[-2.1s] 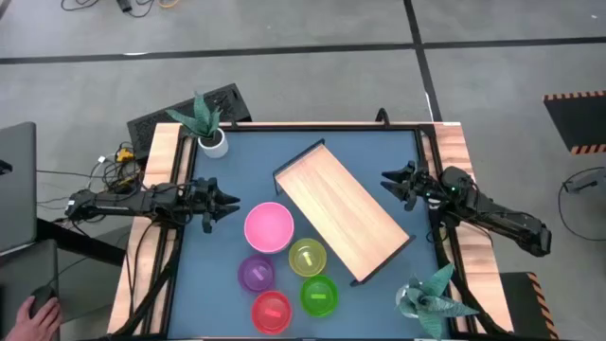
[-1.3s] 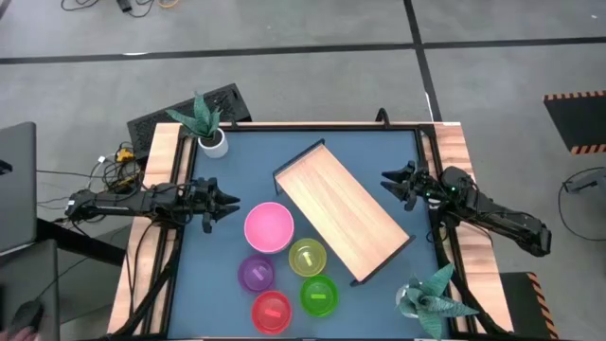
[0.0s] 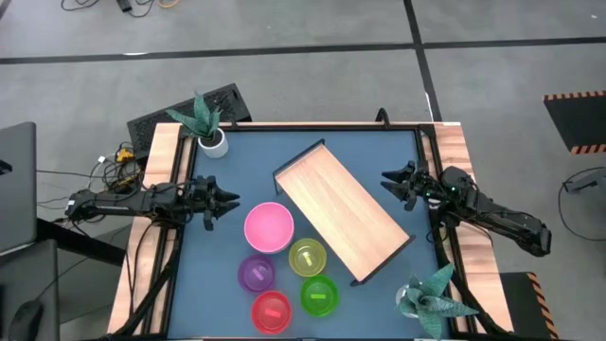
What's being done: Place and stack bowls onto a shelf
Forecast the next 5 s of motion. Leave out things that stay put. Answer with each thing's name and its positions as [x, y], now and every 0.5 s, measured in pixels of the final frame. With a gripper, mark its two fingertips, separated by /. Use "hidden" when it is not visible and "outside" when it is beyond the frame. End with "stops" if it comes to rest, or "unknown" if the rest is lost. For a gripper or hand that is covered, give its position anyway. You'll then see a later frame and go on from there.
purple bowl: [257, 274] [257, 274] [257, 274] [257, 274] [257, 274] [257, 274] [256, 274] [254, 277] [245, 276] [252, 227] [275, 174]
robot's left gripper: [240, 198]/[240, 204] [238, 190]/[239, 195] [223, 187]/[219, 191] [225, 230]/[224, 234] [225, 246]/[230, 251] [226, 254]/[237, 264] [239, 262]/[249, 273] [243, 267]/[244, 267] [234, 267]/[234, 267] [240, 228]/[240, 228] [268, 163]/[268, 163]

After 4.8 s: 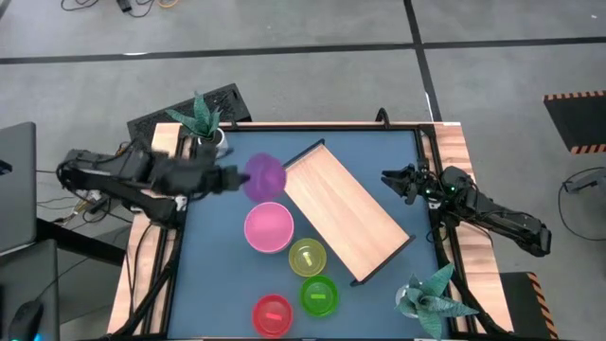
purple bowl: [263, 178] [294, 169] [307, 171] stops
robot's left gripper: [252, 176]/[252, 176] [281, 159]/[281, 159] [296, 161]/[296, 161] [295, 158]/[296, 159] [291, 154]/[297, 160] [271, 210]/[271, 220] [250, 264]/[253, 276] [247, 296]/[250, 308] [256, 308]/[259, 320] [270, 294]/[276, 303] [264, 295]/[269, 303]

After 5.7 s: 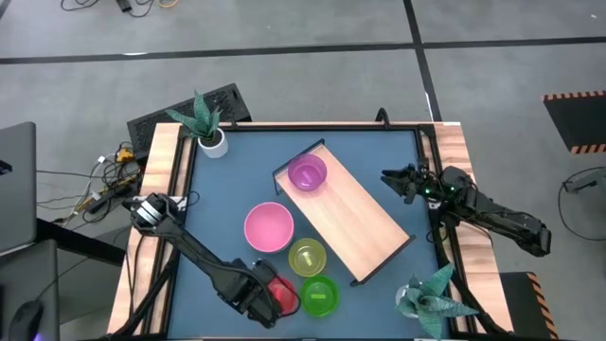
red bowl: [277, 296] [279, 299] [281, 302] [289, 277] [305, 211] [307, 163] [309, 161] [309, 166] stops
robot's left gripper: [257, 287]/[264, 295] [260, 286]/[268, 292] [261, 290]/[262, 291] [271, 285]/[271, 285] [291, 203]/[291, 203] [290, 149]/[290, 149] [292, 156]/[292, 156] [294, 158]/[294, 158] [296, 156]/[296, 156] [293, 153]/[300, 157] [298, 148]/[304, 152]

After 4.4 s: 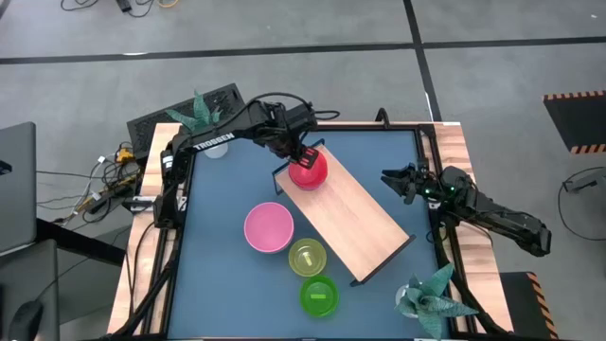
yellow bowl: [308, 258] [308, 258] [308, 258] [308, 258] [308, 258] [308, 258] [307, 257] [306, 257] [304, 257] [314, 267] [318, 248]
robot's left gripper: [293, 154]/[299, 157] [297, 142]/[305, 146] [298, 155]/[298, 155] [309, 176]/[309, 176] [302, 248]/[303, 253] [297, 270]/[296, 281] [302, 266]/[299, 276] [300, 270]/[298, 277] [302, 277]/[302, 277] [317, 281]/[317, 281] [321, 286]/[321, 286]

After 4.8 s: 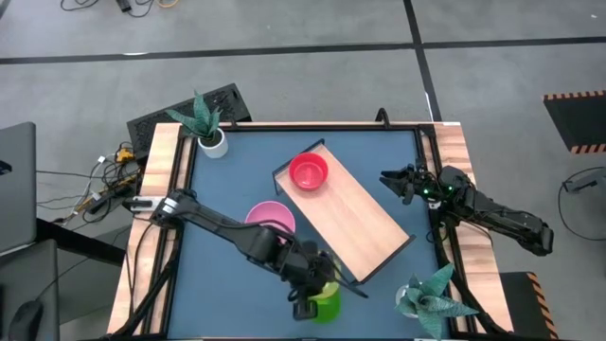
yellow bowl: [319, 275] [316, 207] [314, 177] [312, 172] stops
robot's left gripper: [322, 292]/[322, 292] [323, 237]/[323, 237] [318, 169]/[318, 169] [312, 184]/[312, 184] [315, 182]/[315, 182] [316, 175]/[317, 183] [310, 236]/[312, 246] [305, 277]/[309, 285] [308, 281]/[313, 288] [309, 284]/[310, 285] [316, 284]/[316, 284]

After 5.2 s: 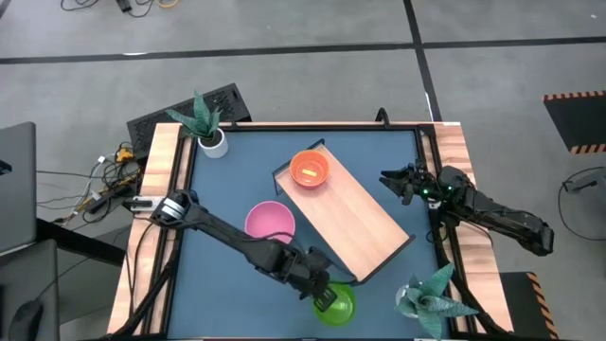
green bowl: [334, 304] [335, 276] [330, 212] [317, 169] [315, 167] stops
robot's left gripper: [325, 288]/[325, 288] [321, 269]/[321, 269] [320, 189]/[320, 189] [295, 155]/[295, 155] [298, 150]/[298, 150] [299, 154]/[299, 154] [298, 150]/[305, 155] [302, 141]/[313, 148] [295, 165]/[303, 174] [286, 195]/[294, 206] [277, 216]/[286, 227]

